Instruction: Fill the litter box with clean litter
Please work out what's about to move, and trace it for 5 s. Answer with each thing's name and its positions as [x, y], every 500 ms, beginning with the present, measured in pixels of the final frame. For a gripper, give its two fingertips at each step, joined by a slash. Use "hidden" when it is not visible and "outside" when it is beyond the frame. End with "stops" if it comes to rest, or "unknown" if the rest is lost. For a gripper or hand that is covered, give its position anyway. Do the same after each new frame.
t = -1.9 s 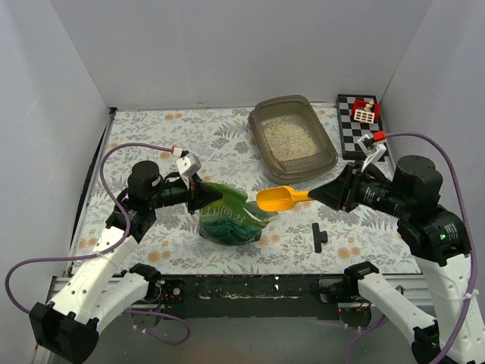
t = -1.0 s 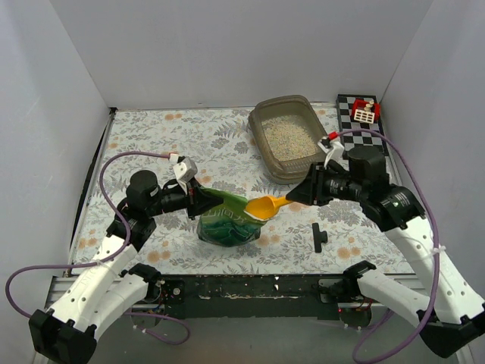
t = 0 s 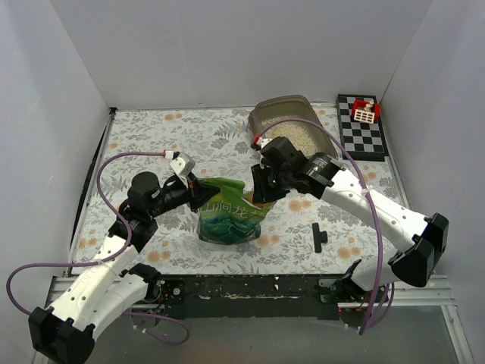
yellow plastic scoop: [249, 205] [238, 212] [227, 219] [220, 222] [224, 221] [235, 216] [246, 214] [252, 217] [256, 220] [261, 221] [264, 220]
green litter bag: [230, 213] [222, 215] [213, 217] [208, 219] stops
robot's left gripper: [218, 187]/[219, 188] [222, 193]/[223, 195] [220, 195]/[221, 196] [211, 193]/[213, 194] [211, 193]/[212, 194] [213, 194]/[214, 195] stops
robot's right gripper: [256, 200]/[262, 198] [260, 208]/[264, 208] [245, 218]/[247, 218] [227, 218]/[230, 219] [240, 214]/[242, 215] [256, 210]/[257, 211] [270, 211]/[270, 212] [278, 217]/[278, 218] [283, 221]/[283, 222] [289, 223]/[290, 225] [292, 224]/[292, 226]

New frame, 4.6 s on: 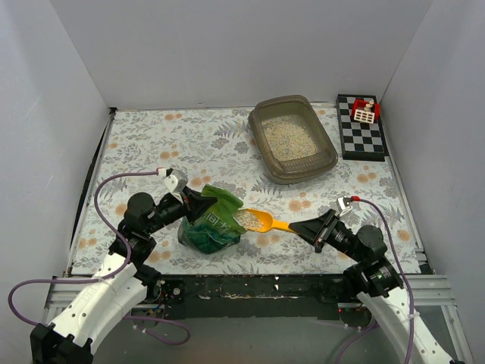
yellow plastic scoop: [261, 221] [264, 220] [268, 217] [277, 195] [285, 167] [295, 142] [298, 124] [303, 113] [311, 112] [287, 139] [267, 180]
robot's left gripper: [216, 197]/[217, 198] [214, 196]/[215, 197] [210, 192]/[211, 194] [207, 190]/[208, 191] stops
robot's right gripper: [290, 224]/[291, 226] [293, 224]/[294, 226] [297, 222]/[298, 225] [309, 207]/[308, 208] [317, 187]/[314, 188] [322, 161]/[321, 164] [315, 132]/[317, 136] [306, 116]/[311, 119] [311, 103]/[317, 104] [298, 130]/[304, 130] [274, 179]/[279, 176]

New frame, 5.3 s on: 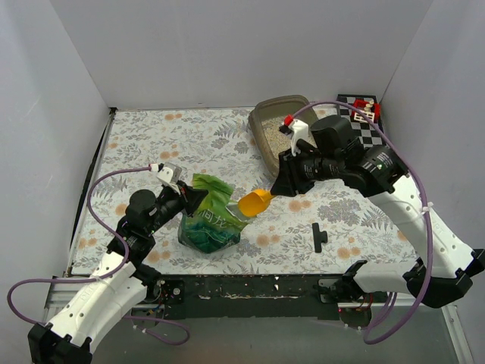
yellow plastic scoop: [256, 202] [244, 206] [236, 212] [229, 218] [221, 222] [214, 226] [215, 227] [224, 227] [233, 227] [244, 226] [251, 227]
green litter bag: [211, 216] [211, 216] [210, 218] [210, 221] [209, 223] [206, 224] [207, 225] [209, 226] [211, 227] [213, 228] [214, 229]
robot's left gripper: [206, 189]/[207, 190] [206, 189]/[207, 190] [207, 192]/[208, 193] [207, 195]/[209, 196] [209, 198]/[210, 199] [210, 199]/[211, 201] [211, 200]/[212, 201] [212, 200]/[213, 201] [213, 201]/[214, 202] stops
robot's right gripper: [272, 191]/[276, 187] [258, 196]/[262, 193] [245, 199]/[250, 198] [236, 209]/[241, 209] [227, 224]/[230, 225] [226, 225]/[227, 227] [230, 226]/[232, 227] [240, 223]/[241, 225] [258, 226]/[258, 227] [272, 227]/[272, 229] [277, 228]/[277, 230]

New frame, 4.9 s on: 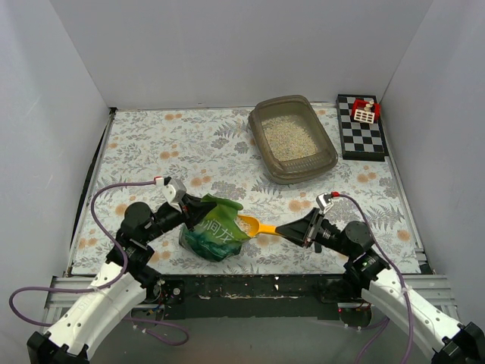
yellow plastic scoop: [250, 227] [254, 228] [258, 230] [262, 229] [258, 229] [263, 230] [266, 231] [268, 231] [268, 230] [263, 227] [260, 225]
green litter bag: [214, 229] [215, 228] [218, 228] [222, 228] [222, 229] [226, 232] [226, 233] [223, 232] [221, 231] [216, 229] [211, 227]
robot's left gripper: [215, 201]/[216, 202] [219, 203]/[220, 204] [224, 202]/[225, 203] [224, 203]/[225, 204] [229, 202]/[230, 204] [238, 211]/[238, 213] [240, 210]/[241, 212] [235, 207]/[236, 209] [224, 202]/[226, 204] [211, 195]/[213, 197] [217, 199]/[218, 200]
robot's right gripper: [277, 227]/[276, 229] [280, 230]/[281, 232] [284, 233]/[285, 235] [289, 231]/[290, 234] [283, 227]/[284, 230] [287, 225]/[289, 228] [296, 231]/[298, 234] [301, 234]/[302, 237] [294, 231]/[294, 235] [282, 224]/[282, 227] [286, 230]/[286, 232]

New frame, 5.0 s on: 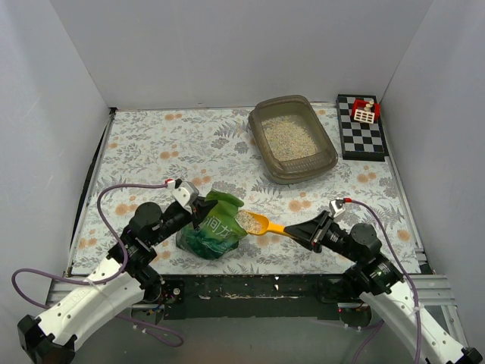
yellow plastic scoop: [259, 224] [264, 227] [268, 222] [274, 205] [277, 172] [287, 147] [303, 134] [311, 128] [308, 137] [299, 161] [291, 185]
green litter bag: [211, 227] [211, 227] [211, 223] [212, 220] [212, 219] [212, 219] [213, 220] [217, 217] [225, 212] [229, 211] [232, 210]
robot's left gripper: [216, 199]/[217, 200] [219, 199]/[220, 201] [214, 195]/[215, 197] [205, 190]/[206, 191] [205, 190]/[207, 191] [206, 190]/[207, 191] [207, 191]/[208, 192] [215, 192]/[217, 193] [229, 170]/[230, 172] [231, 182]/[232, 184] [224, 188]/[225, 190]
robot's right gripper: [285, 229]/[285, 231] [290, 234]/[291, 237] [295, 229]/[296, 233] [304, 219]/[303, 221] [303, 191]/[301, 194] [304, 170]/[303, 173] [322, 152]/[323, 156] [318, 122]/[322, 126] [313, 118]/[319, 118] [306, 126]/[313, 124] [306, 171]/[312, 168]

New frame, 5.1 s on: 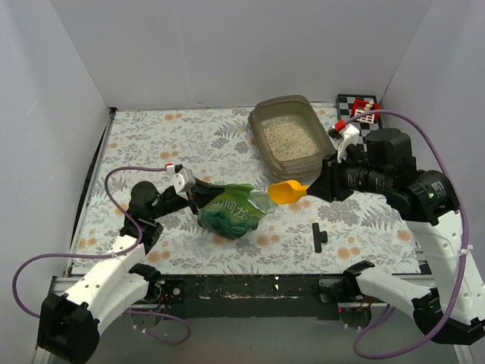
yellow plastic scoop: [289, 191] [284, 199] [265, 204] [253, 208] [240, 212] [232, 212] [234, 213] [246, 214] [261, 215] [268, 218] [273, 219]
robot's left gripper: [223, 187]/[224, 189] [224, 189]/[224, 191] [225, 193]/[226, 195] [224, 190]/[225, 191] [226, 196]/[227, 197] [225, 193]/[226, 195] [225, 193]/[226, 195] [226, 194]/[227, 196] [234, 202]/[235, 203] stops
robot's right gripper: [308, 189]/[313, 186] [303, 196]/[308, 194] [280, 199]/[285, 197] [253, 204]/[258, 203] [245, 215]/[248, 216] [243, 209]/[245, 210] [254, 210]/[255, 211] [273, 211]/[273, 212] [287, 218]/[287, 219] [293, 224]/[293, 225] [297, 225]/[297, 227]

